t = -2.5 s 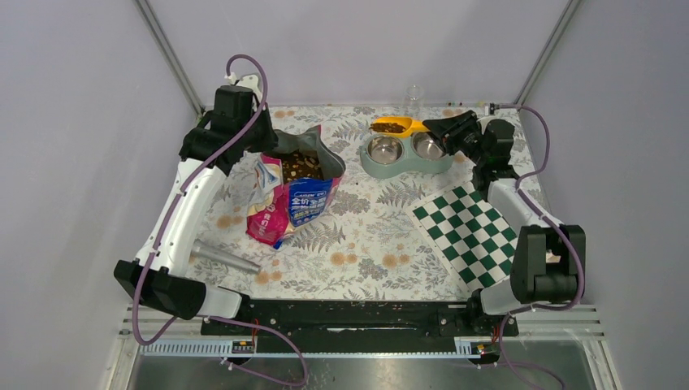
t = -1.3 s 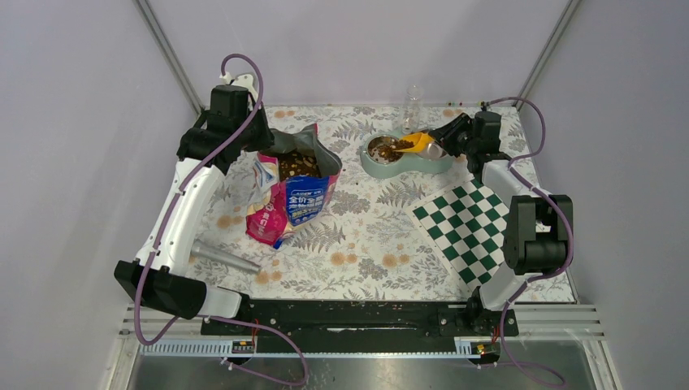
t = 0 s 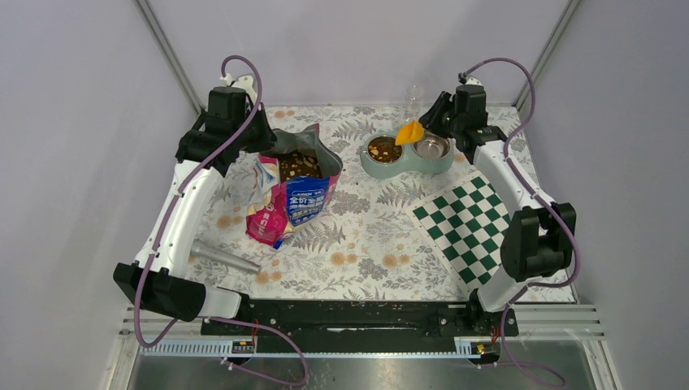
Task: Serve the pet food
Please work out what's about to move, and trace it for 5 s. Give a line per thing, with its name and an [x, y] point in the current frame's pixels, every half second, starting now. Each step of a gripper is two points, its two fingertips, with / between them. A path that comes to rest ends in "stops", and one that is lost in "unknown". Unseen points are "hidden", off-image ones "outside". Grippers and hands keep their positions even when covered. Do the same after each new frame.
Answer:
orange plastic scoop: [412, 131] [398, 112] [370, 135] [338, 172] [317, 185] [314, 177] [321, 151] [335, 158] [335, 158] [333, 155] [323, 143]
robot's left gripper: [275, 138]/[276, 138] [285, 139]/[285, 139] [299, 143]/[300, 143] [307, 146]/[307, 146] [304, 145]/[305, 145] [299, 143]/[299, 143] [292, 143]/[293, 143] [287, 142]/[287, 142] [285, 142]/[286, 142] [284, 142]/[285, 142] [277, 141]/[278, 141]
robot's right gripper: [420, 120]/[427, 123] [424, 102]/[428, 104] [377, 144]/[382, 144] [329, 175]/[337, 174] [310, 183]/[316, 182] [308, 174]/[313, 176] [343, 132]/[346, 136] [355, 141]/[359, 144] [358, 144]/[363, 146] [358, 143]/[361, 147] [354, 132]/[355, 137]

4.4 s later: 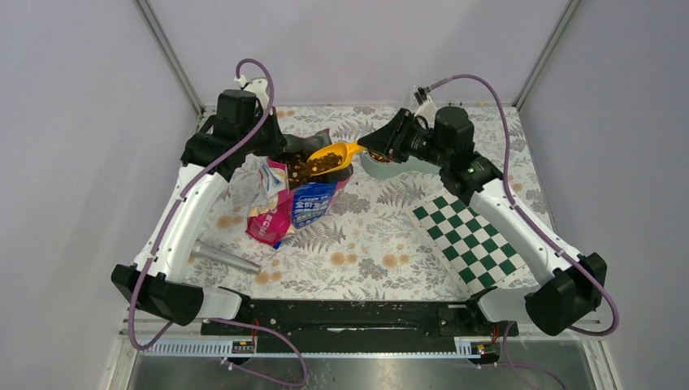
orange plastic scoop: [335, 156] [321, 146] [337, 124] [381, 125] [406, 139] [412, 146] [411, 137] [373, 126] [344, 168] [330, 185] [320, 188]
robot's left gripper: [285, 142]/[285, 142] [278, 141]/[279, 141] [266, 142]/[266, 142] [264, 142]/[265, 142] [265, 142]/[265, 142] [264, 143]/[265, 143] [267, 143]/[267, 143] [277, 145]/[278, 145] [290, 147]/[290, 147] [303, 152]/[304, 152] [302, 152]/[303, 151]
robot's right gripper: [359, 141]/[363, 143] [354, 135]/[355, 140] [372, 117]/[371, 121] [419, 117]/[418, 121] [428, 133]/[431, 138] [421, 140]/[426, 144] [424, 133]/[431, 135] [402, 116]/[406, 116] [360, 162]/[366, 161] [334, 180]/[340, 179] [314, 188]/[320, 187]

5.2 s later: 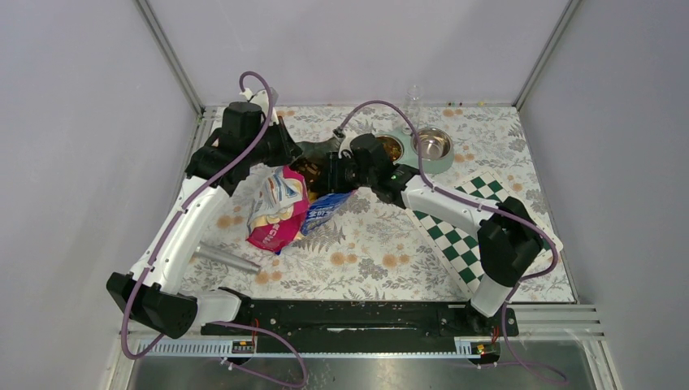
orange plastic scoop: [318, 187] [317, 186] [321, 174] [324, 168] [325, 160] [322, 158] [325, 151] [347, 135] [400, 120] [448, 132] [457, 147]
robot's left gripper: [302, 151]/[302, 151] [300, 150]/[300, 150] [288, 147]/[288, 147] [282, 146]/[282, 146] [278, 145]/[279, 145] [276, 145]/[277, 144] [272, 144]/[272, 144] stops
robot's right gripper: [311, 189]/[317, 188] [314, 181]/[318, 183] [340, 155]/[344, 157] [346, 154]/[351, 155] [348, 148]/[353, 148] [347, 146]/[351, 146] [351, 142]/[353, 145] [377, 128]/[376, 132] [429, 120]/[427, 125] [476, 135]/[474, 141] [478, 147]/[479, 153]

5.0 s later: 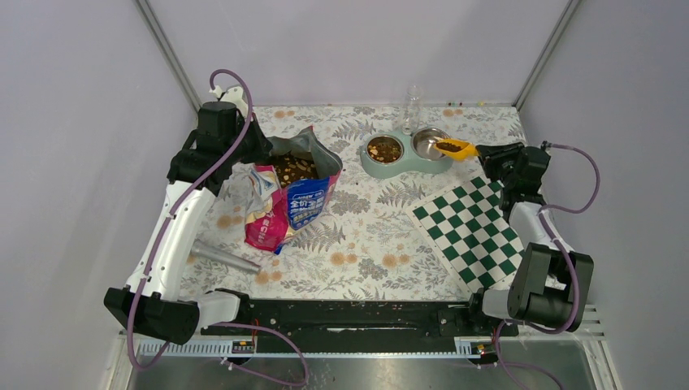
orange plastic scoop: [458, 149] [460, 143] [460, 134] [426, 125] [365, 137] [336, 175] [330, 189] [323, 180] [325, 159] [329, 155] [335, 147]
robot's left gripper: [271, 145]/[271, 145] [270, 145]/[271, 145] [270, 145]/[271, 145] [271, 145]/[271, 145] [279, 148]/[279, 148] [297, 152]/[298, 152] [305, 155]/[306, 155] [302, 154]/[302, 154] [296, 151]/[296, 151] [291, 149]/[292, 149] [282, 147]/[283, 147]
robot's right gripper: [478, 146]/[480, 153] [481, 138]/[484, 144] [474, 124]/[479, 129] [449, 124]/[455, 128] [389, 120]/[391, 119] [348, 161]/[354, 159] [327, 184]/[334, 183] [319, 182]/[325, 183] [346, 144]/[349, 147] [357, 141]/[360, 143] [367, 135]/[369, 138]

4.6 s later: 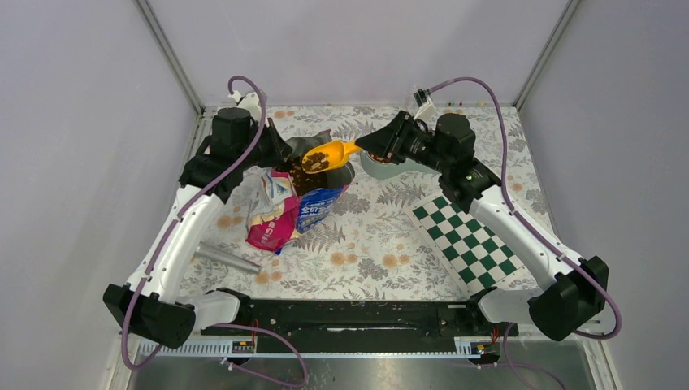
orange plastic scoop: [331, 155] [336, 144] [334, 126] [355, 120] [401, 123] [453, 134] [461, 146] [464, 133] [453, 146] [427, 169] [418, 183]
robot's left gripper: [291, 149]/[291, 149] [279, 147]/[280, 147] [274, 146]/[274, 146] [272, 146]/[272, 146] stops
robot's right gripper: [357, 141]/[361, 142] [368, 134]/[369, 137] [373, 119]/[371, 122] [383, 116]/[381, 120] [439, 123]/[438, 127] [479, 137]/[479, 142] [484, 144]/[486, 149] [478, 124]/[483, 128] [468, 133]/[475, 136] [438, 156]/[443, 160] [431, 168]/[444, 180]

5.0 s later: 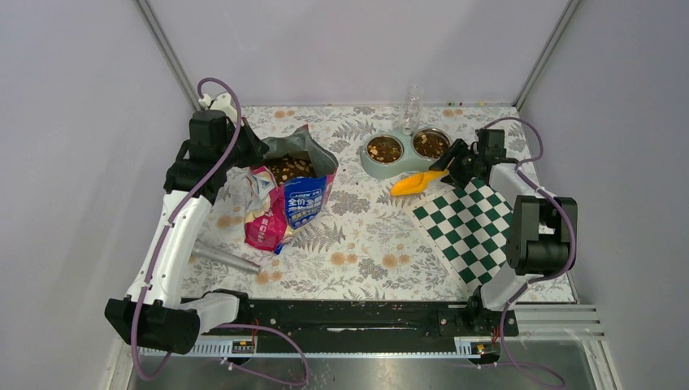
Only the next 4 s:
pink and blue pet food bag: [290, 191] [290, 191] [290, 191] [290, 191] [291, 192] [313, 213] [338, 227] stops
orange plastic scoop: [418, 183] [433, 185] [433, 185] [433, 185] [433, 185] hidden [433, 185] stops
robot's left gripper: [267, 147]/[268, 147] [267, 148]/[268, 147] [267, 148]/[268, 148] [268, 149]/[269, 149] [269, 150]/[270, 150] [295, 162]/[296, 162] [324, 176]/[325, 176] [322, 168]/[327, 171] [303, 171]/[317, 184]
robot's right gripper: [431, 168]/[442, 179] [460, 158]/[486, 173] [376, 147]/[403, 146] [309, 156]/[333, 146] [311, 145]/[311, 145] [345, 168]/[345, 168] [370, 171]/[400, 164] [361, 174]/[391, 151] [361, 186]/[383, 168]

